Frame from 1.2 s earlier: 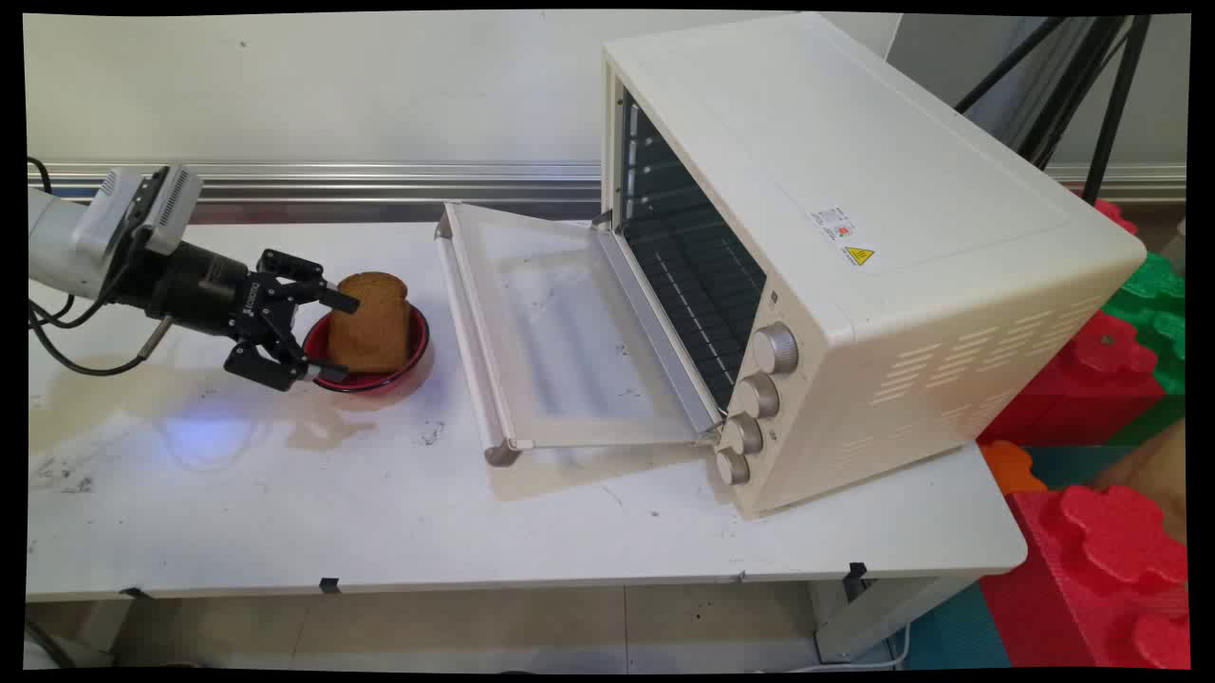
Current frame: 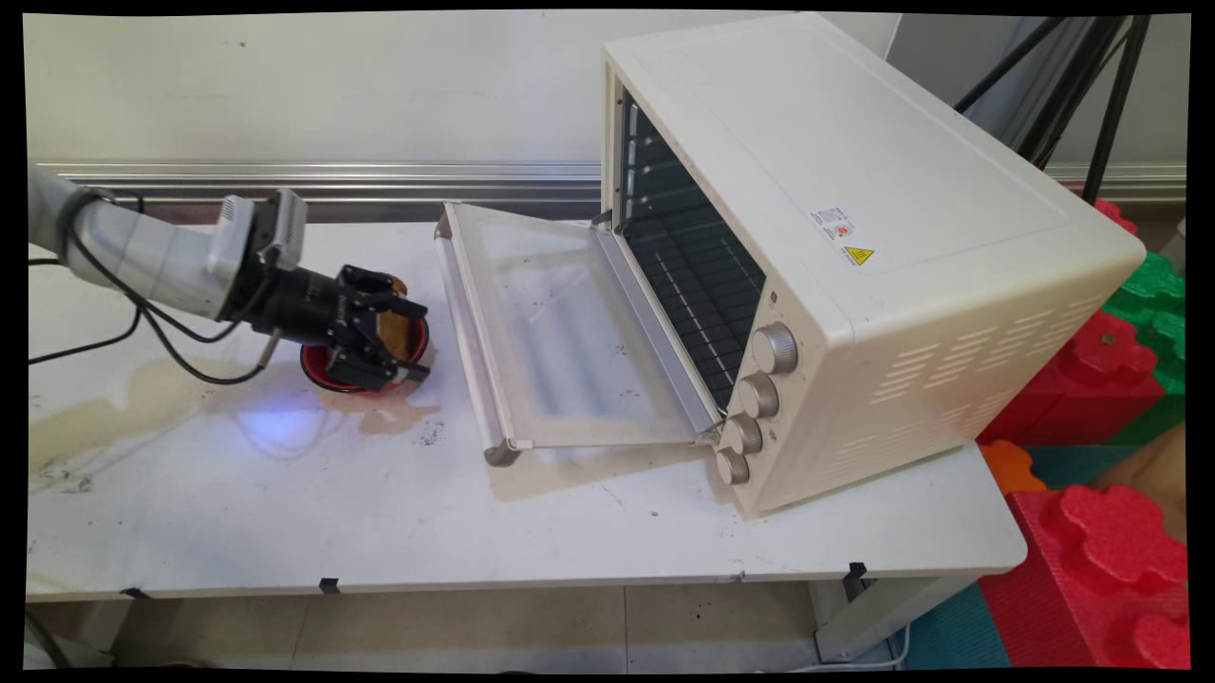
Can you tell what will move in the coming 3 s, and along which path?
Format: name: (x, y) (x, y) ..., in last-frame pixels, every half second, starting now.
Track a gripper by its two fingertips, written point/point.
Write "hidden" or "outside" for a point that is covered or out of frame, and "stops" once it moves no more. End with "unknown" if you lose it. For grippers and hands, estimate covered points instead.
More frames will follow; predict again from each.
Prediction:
black robot gripper: (423, 311)/(425, 374) (442, 329)/(445, 382) (457, 349)/(460, 381) (462, 359)/(464, 370) (470, 350)/(473, 362) (488, 333)/(491, 346) (501, 321)/(505, 334)

